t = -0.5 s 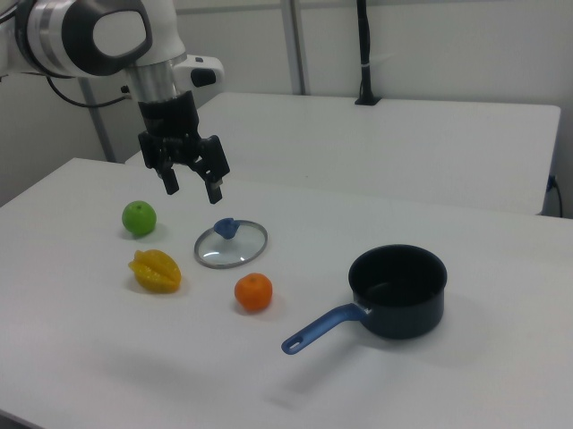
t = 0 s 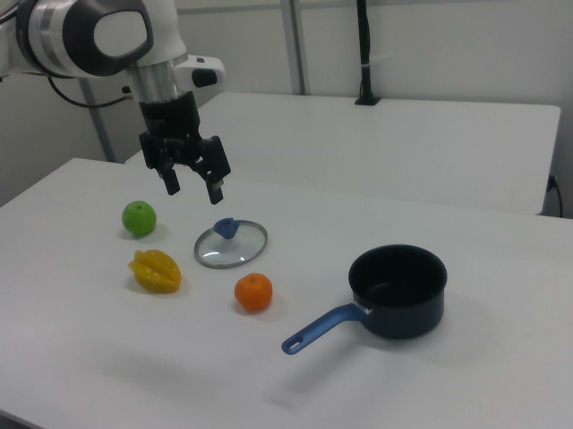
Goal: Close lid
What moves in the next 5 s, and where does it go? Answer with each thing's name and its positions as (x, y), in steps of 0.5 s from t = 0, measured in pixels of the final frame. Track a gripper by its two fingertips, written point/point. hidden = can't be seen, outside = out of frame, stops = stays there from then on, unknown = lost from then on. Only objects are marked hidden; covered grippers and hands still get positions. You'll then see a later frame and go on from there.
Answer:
glass lid with blue knob: (231, 243) (231, 243) (231, 243) (231, 243) (231, 243) (235, 240) (244, 230) (253, 221) (291, 227) (348, 242) (393, 256)
gripper: (218, 201)/(178, 193) (226, 188)/(189, 180) (218, 195)/(188, 183) (231, 229)/(205, 219) (237, 235)/(212, 223) (240, 233)/(219, 224) (239, 232)/(221, 225) (248, 213)/(231, 206) (308, 205)/(291, 198) (381, 229)/(358, 217) (408, 245)/(385, 231)

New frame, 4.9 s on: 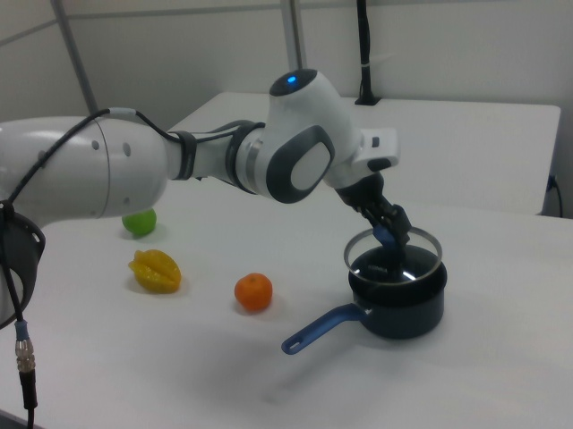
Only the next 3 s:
glass lid with blue knob: (393, 255) (394, 261) (396, 268) (397, 273) stops
gripper: (405, 242)/(383, 228) (409, 253)/(386, 239) (408, 257)/(385, 243) (409, 262)/(387, 248) (411, 264)/(385, 247) (414, 260)/(382, 240) (360, 198)/(328, 183)

